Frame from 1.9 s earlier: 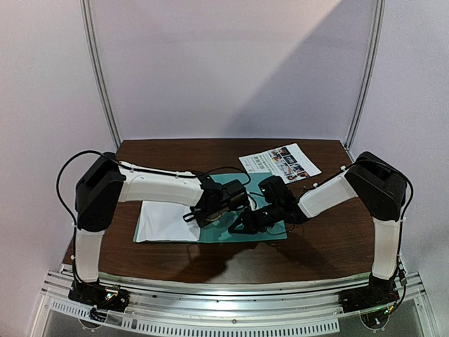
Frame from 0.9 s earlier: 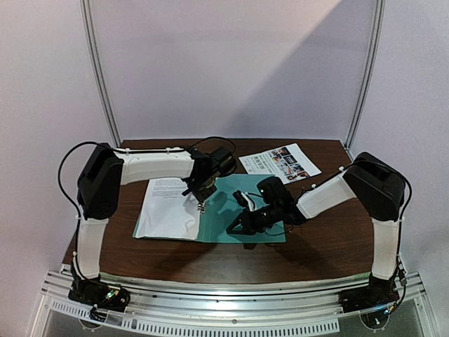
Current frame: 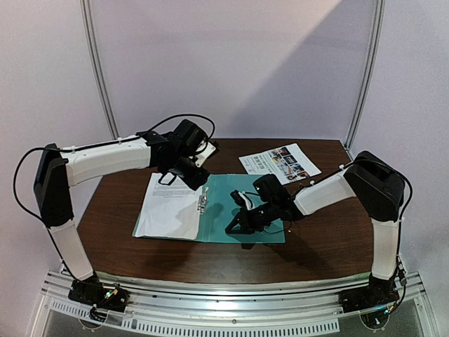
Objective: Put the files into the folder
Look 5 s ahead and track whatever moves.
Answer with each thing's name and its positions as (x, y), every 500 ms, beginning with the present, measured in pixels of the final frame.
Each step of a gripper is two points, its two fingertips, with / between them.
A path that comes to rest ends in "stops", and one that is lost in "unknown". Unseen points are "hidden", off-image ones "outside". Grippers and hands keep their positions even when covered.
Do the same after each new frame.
teal folder: (210, 206) (210, 206) (210, 206) (210, 206) (210, 206) (210, 206) (209, 206) (208, 205) (206, 205) (203, 204) (201, 204)
white printed sheet: (170, 205) (170, 205) (170, 205) (170, 205) (170, 205) (170, 205) (169, 206) (168, 206) (166, 207) (164, 209) (162, 210)
robot's left gripper: (193, 172)/(204, 182) (197, 179)/(204, 183) (203, 186)/(207, 189) (204, 186)/(207, 187) (205, 185)/(208, 187) (207, 187)/(207, 187) (204, 186)/(205, 186) (204, 187)/(204, 187) (201, 186)/(201, 186) (196, 186)/(196, 186) (192, 187)/(192, 187)
robot's right gripper: (227, 232)/(227, 232) (226, 231)/(226, 231) (222, 228)/(222, 228) (221, 228)/(221, 228) (220, 228)/(220, 228) (219, 227)/(219, 228) (219, 227)/(219, 227) (218, 227)/(218, 227) (218, 225)/(218, 225) stops

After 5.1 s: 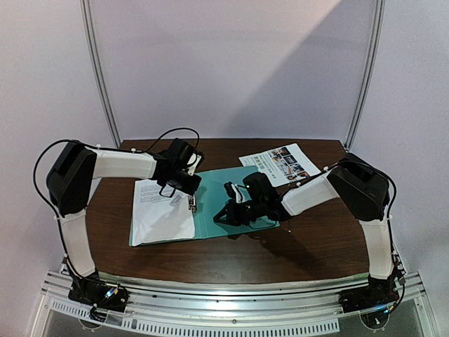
robot's left gripper: (192, 187)/(192, 187) (190, 190)/(190, 190) (191, 191)/(191, 191) (193, 190)/(193, 190) (196, 190)/(196, 190) (197, 190)/(197, 190) (195, 193)/(200, 194) (188, 193)/(197, 195) (180, 180)/(192, 183) (163, 162)/(185, 166) (146, 164)/(170, 168)
robot's right gripper: (218, 223)/(219, 223) (218, 222)/(219, 222) (218, 221)/(218, 222) (218, 221)/(218, 221) (220, 222)/(220, 222) (221, 224)/(221, 224) (221, 224)/(221, 224) (221, 224)/(221, 224) (220, 224)/(220, 224) (222, 221)/(225, 221) (251, 182)/(263, 185)

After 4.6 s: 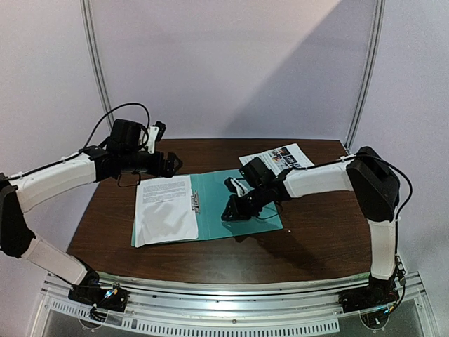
robot's left gripper: (159, 160)/(182, 164) (147, 167)/(170, 171) (193, 174)/(213, 177) (231, 178)/(247, 179) (232, 186)/(248, 189) (232, 192)/(248, 194) (232, 192)/(248, 195) (232, 192)/(248, 195) (239, 164)/(256, 165) (232, 171)/(246, 169) (235, 167)/(248, 163)
robot's right gripper: (224, 218)/(227, 218) (263, 174)/(276, 178) (307, 160)/(323, 171) (317, 164)/(329, 177) (315, 161)/(325, 172) (314, 161)/(322, 171) (314, 163)/(319, 170) (315, 163)/(317, 168) (315, 164)/(317, 168) (313, 168)/(315, 172) (306, 168)/(308, 172)

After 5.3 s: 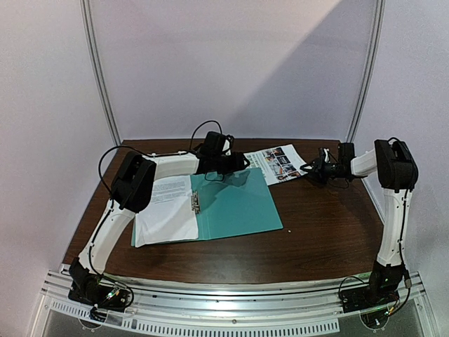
colour brochure with photos: (272, 165) (272, 164) (271, 162) (278, 146) (287, 122) (268, 115) (253, 135) (254, 152) (253, 159) (251, 159) (248, 158)
robot's left gripper: (236, 166)/(248, 163) (237, 167)/(248, 164) (233, 168)/(247, 165) (219, 151)/(239, 150) (198, 147)/(221, 147) (184, 142)/(206, 149) (187, 132)/(203, 149) (198, 131)/(206, 150) (215, 142)/(215, 154) (217, 150)/(215, 155) (215, 152)/(215, 152)
robot's right gripper: (301, 168)/(304, 172) (300, 165)/(301, 167) (300, 165)/(300, 165) (302, 133)/(302, 134) (295, 114)/(296, 114) (290, 105)/(290, 105) (285, 123)/(285, 123) (286, 142)/(286, 142) (289, 144)/(289, 144) (289, 145)/(289, 145) (287, 152)/(285, 146)

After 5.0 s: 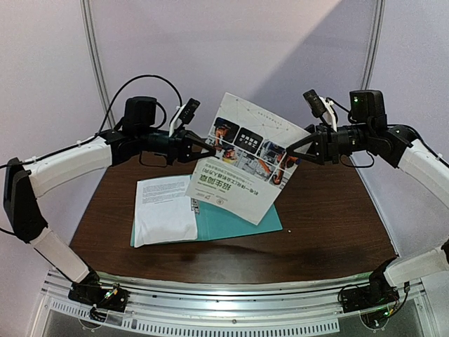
colour brochure with photos: (248, 158) (238, 148) (223, 149) (201, 166) (184, 158) (183, 168) (181, 199) (190, 204) (196, 201) (201, 200) (203, 199)
robot's left gripper: (215, 152)/(215, 152) (207, 148)/(207, 148) (198, 142)/(198, 142) (183, 160)/(183, 160) (170, 151)/(170, 151) (170, 157)/(170, 157) (165, 184)/(165, 184) (171, 189)/(171, 189) (177, 187)/(177, 187) (182, 186)/(182, 186) (183, 185)/(183, 185)
robot's right gripper: (287, 152)/(285, 146) (283, 153)/(287, 144) (285, 146)/(300, 142) (263, 174)/(282, 166) (255, 186)/(273, 184) (251, 193)/(268, 194) (256, 211)/(272, 213) stops

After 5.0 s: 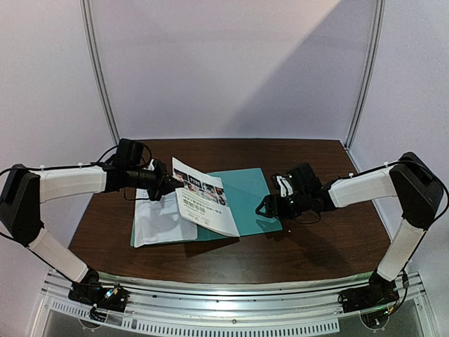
colour brochure with photos: (203, 199) (209, 203) (214, 203) (222, 204) (228, 204) (233, 200) (235, 201) (238, 202) (241, 202) stops
robot's left gripper: (183, 185)/(183, 185) (187, 192)/(187, 192) (192, 193)/(192, 193) (199, 195)/(199, 195) (205, 195)/(205, 195) (213, 191)/(213, 191) (211, 194)/(211, 194) (215, 198)/(215, 198) (217, 196)/(217, 196) (222, 194)/(222, 194) (222, 195)/(222, 195)

